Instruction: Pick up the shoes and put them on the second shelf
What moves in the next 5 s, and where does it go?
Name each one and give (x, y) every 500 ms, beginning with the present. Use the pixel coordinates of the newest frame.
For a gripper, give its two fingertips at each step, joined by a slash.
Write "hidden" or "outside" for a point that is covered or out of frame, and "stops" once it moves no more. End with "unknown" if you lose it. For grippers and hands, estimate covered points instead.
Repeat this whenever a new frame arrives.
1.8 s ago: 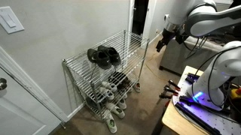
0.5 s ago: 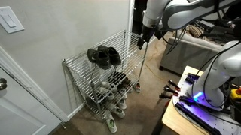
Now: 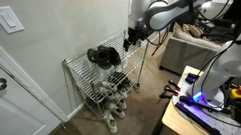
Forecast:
gripper: (134, 45)/(127, 51) (126, 45)/(118, 50) (126, 45)/(118, 50) (124, 46)/(117, 51) (112, 54)/(104, 60) (106, 53)/(98, 58) (106, 48)/(97, 52) (108, 44)/(99, 48) (113, 47)/(104, 51) (115, 53)/(106, 56) (111, 56)/(104, 58)

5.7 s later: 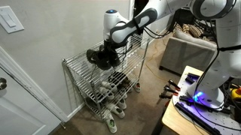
black sneaker: (98, 60) (106, 56) (114, 53) (122, 51) (130, 56) (137, 61) (143, 66) (137, 69) (131, 72) (127, 74) (125, 72)
black sneaker: (110, 55) (118, 50) (125, 45) (132, 40) (138, 44) (144, 48) (148, 53) (143, 58) (137, 64) (133, 67) (131, 67)
gripper: (109, 57)/(107, 58) (111, 54)/(110, 55) (116, 47)/(115, 48) (130, 42)/(128, 43) (146, 34)/(144, 36) (152, 44)/(151, 45) (145, 56)/(145, 58) (137, 63)/(136, 65) (135, 66)/(134, 67) (132, 66)/(132, 67) (130, 65)/(129, 66)

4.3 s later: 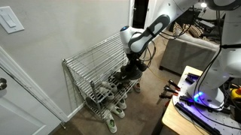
black sneaker: (128, 74) (126, 73) (123, 71) (120, 70) (120, 71) (122, 71) (123, 70) (125, 70) (125, 70) (126, 74) (123, 75)
black sneaker: (134, 67) (132, 67) (129, 66) (126, 66) (126, 67) (126, 67) (128, 66) (129, 66) (130, 66) (132, 70) (128, 70)
gripper: (135, 66)/(134, 67) (130, 65)/(129, 66) (130, 65)/(129, 66) (127, 65)/(126, 66) (129, 68)/(128, 69) (128, 65)/(127, 66) (131, 67)/(131, 68) (132, 65)/(132, 66) (132, 66)/(132, 66) (134, 70)/(133, 70) (131, 72)/(130, 73)

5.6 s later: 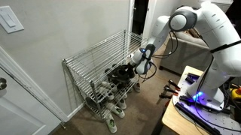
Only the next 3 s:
gripper: (126, 72)/(125, 72) (122, 71)/(121, 72) (123, 72)/(122, 72) (124, 71)/(122, 73) (127, 72)/(123, 76) (131, 72)/(126, 77) (137, 74)/(132, 79)

